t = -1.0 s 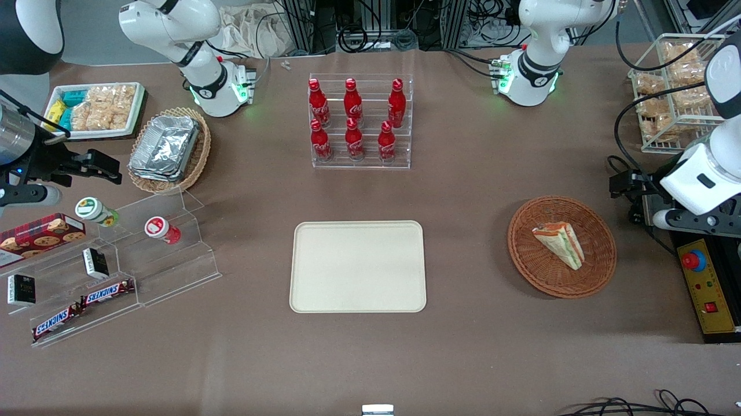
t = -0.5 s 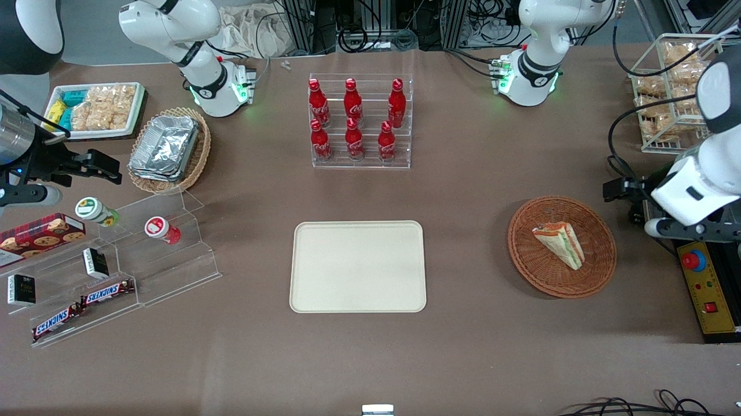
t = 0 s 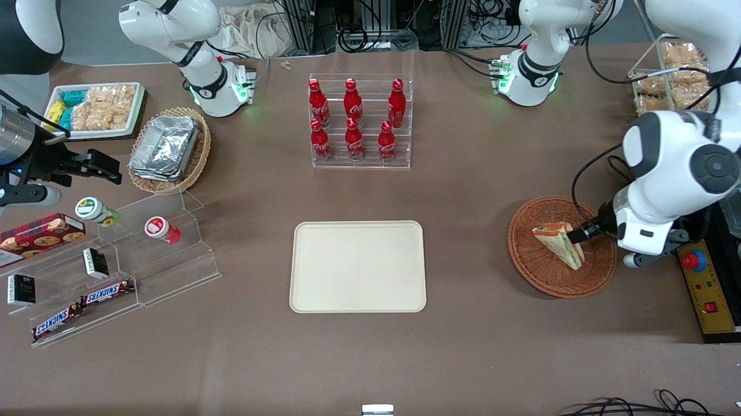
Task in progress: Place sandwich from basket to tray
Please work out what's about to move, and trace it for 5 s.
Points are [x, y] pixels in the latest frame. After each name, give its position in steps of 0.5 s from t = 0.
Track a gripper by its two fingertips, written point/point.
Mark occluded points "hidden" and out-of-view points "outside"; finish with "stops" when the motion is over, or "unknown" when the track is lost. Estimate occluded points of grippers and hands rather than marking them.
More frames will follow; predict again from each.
wrapped triangular sandwich: [560, 244] [560, 244] [561, 244] [566, 243] [581, 238] [530, 236] hidden hidden hidden hidden hidden
gripper: [575, 242]/[605, 225] [560, 247]/[580, 224] [556, 250]/[573, 227] [564, 251]/[571, 240] [589, 245]/[592, 241] [545, 240]/[552, 236] [436, 239]/[443, 238] [412, 262]/[418, 262] [397, 261]/[413, 261] [431, 272]/[469, 266] [539, 245]/[583, 236]

